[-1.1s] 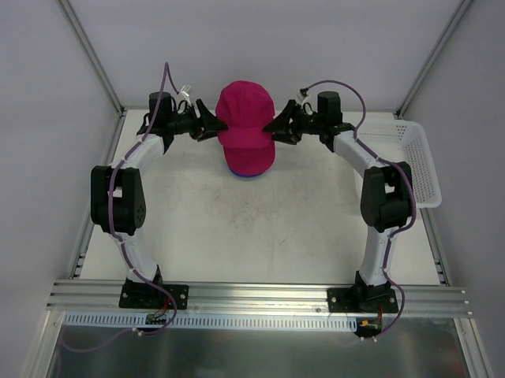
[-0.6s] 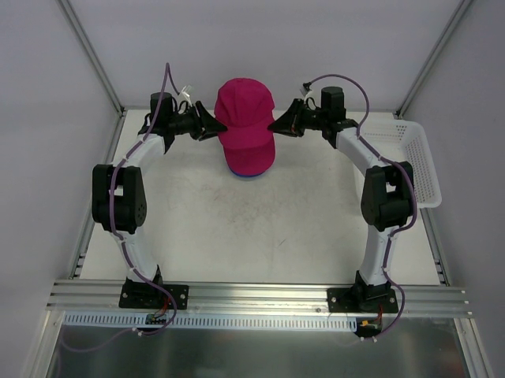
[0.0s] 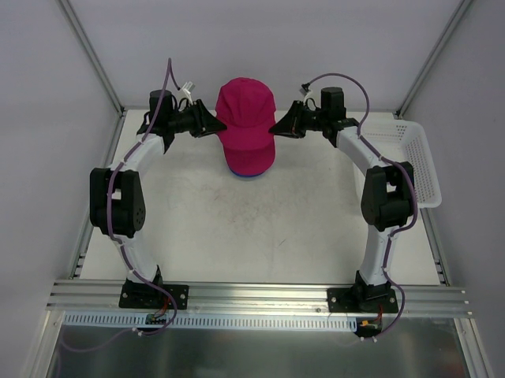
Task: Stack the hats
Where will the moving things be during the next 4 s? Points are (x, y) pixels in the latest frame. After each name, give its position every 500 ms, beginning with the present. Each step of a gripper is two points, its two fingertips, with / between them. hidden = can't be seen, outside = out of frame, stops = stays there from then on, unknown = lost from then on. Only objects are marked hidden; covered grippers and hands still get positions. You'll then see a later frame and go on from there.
magenta baseball cap: (245, 113) (247, 118) (247, 124) (247, 131) stops
robot's left gripper: (224, 128)/(227, 126) (226, 134)/(229, 133) (229, 146)/(232, 145) (230, 154)/(233, 153) (230, 155)/(233, 154) (225, 161)/(235, 157) (203, 161)/(221, 159) (185, 162)/(208, 162) (175, 156)/(200, 156)
robot's right gripper: (269, 132)/(271, 133) (271, 137)/(272, 137) (274, 146)/(275, 147) (274, 153)/(276, 154) (274, 153)/(275, 154) (271, 157)/(281, 161) (293, 145)/(311, 148) (325, 155)/(347, 156) (347, 158)/(373, 159)

